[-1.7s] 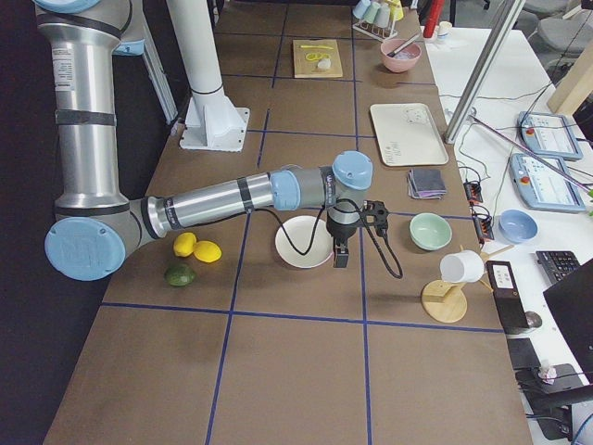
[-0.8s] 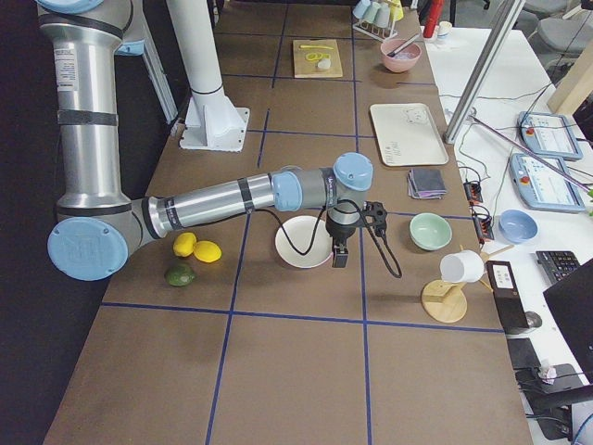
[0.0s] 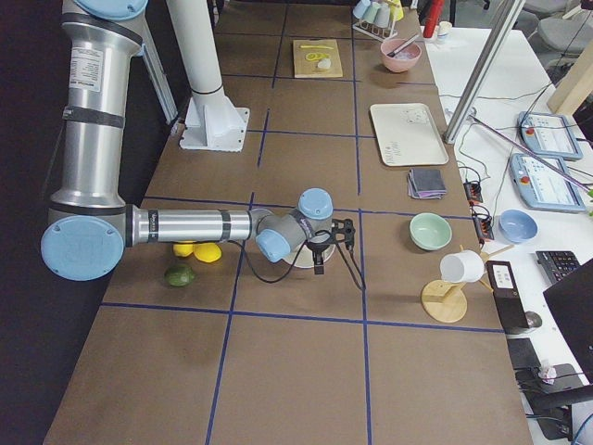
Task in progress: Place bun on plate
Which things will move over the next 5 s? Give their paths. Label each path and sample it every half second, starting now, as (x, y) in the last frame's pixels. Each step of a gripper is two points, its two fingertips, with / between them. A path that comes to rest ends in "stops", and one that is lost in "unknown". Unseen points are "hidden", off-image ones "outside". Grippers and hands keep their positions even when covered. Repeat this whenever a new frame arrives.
cream round plate: (304, 242) (304, 242) (304, 242) (316, 218) (333, 186) (338, 153) (332, 129) (326, 129) (322, 129) stops
robot's right gripper: (319, 245)/(320, 270) (300, 255)/(301, 278) (302, 260)/(302, 273) (303, 257)/(304, 261) (329, 215)/(329, 217) (341, 161)/(341, 162) (329, 143)/(329, 144) (322, 144)/(322, 145) (330, 138)/(329, 150) (359, 160)/(363, 179) (362, 219)/(369, 244)

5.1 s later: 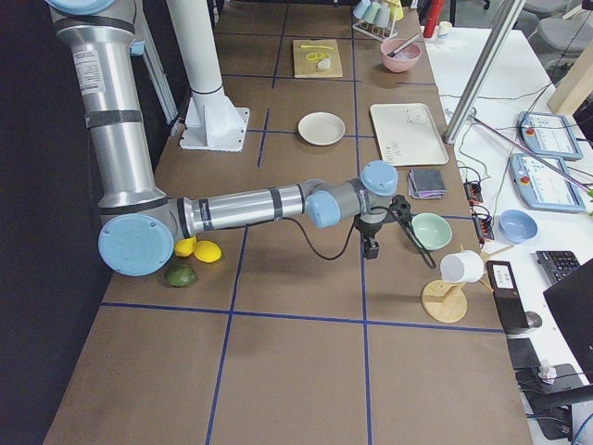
small white bun: (323, 64) (323, 64) (323, 64) (323, 64) (324, 64) (325, 65) (326, 65) (326, 84) (324, 108) (320, 123) (318, 131)
robot's left gripper: (339, 2)/(335, 9) (338, 9)/(336, 17) (333, 39)/(333, 48) (327, 59)/(325, 68) (325, 61)/(323, 71) (325, 66)/(324, 71) (326, 68)/(326, 70) (334, 77)/(334, 79) (326, 108)/(326, 110) (318, 131)/(318, 134) (320, 129)/(320, 138)
robot's right gripper: (358, 230)/(366, 257) (330, 253)/(334, 283) (312, 258)/(315, 289) stops

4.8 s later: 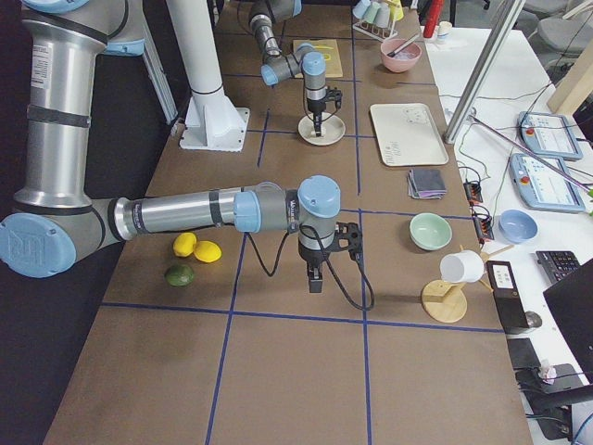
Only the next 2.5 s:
robot's left gripper: (319, 132)/(319, 137) (325, 122)/(325, 134) (337, 87)/(336, 97) (349, 36)/(345, 44) outside/(341, 3) outside
robot's right gripper: (312, 258)/(314, 289) (313, 257)/(315, 287) (312, 260)/(314, 291) (308, 269)/(309, 300) stops

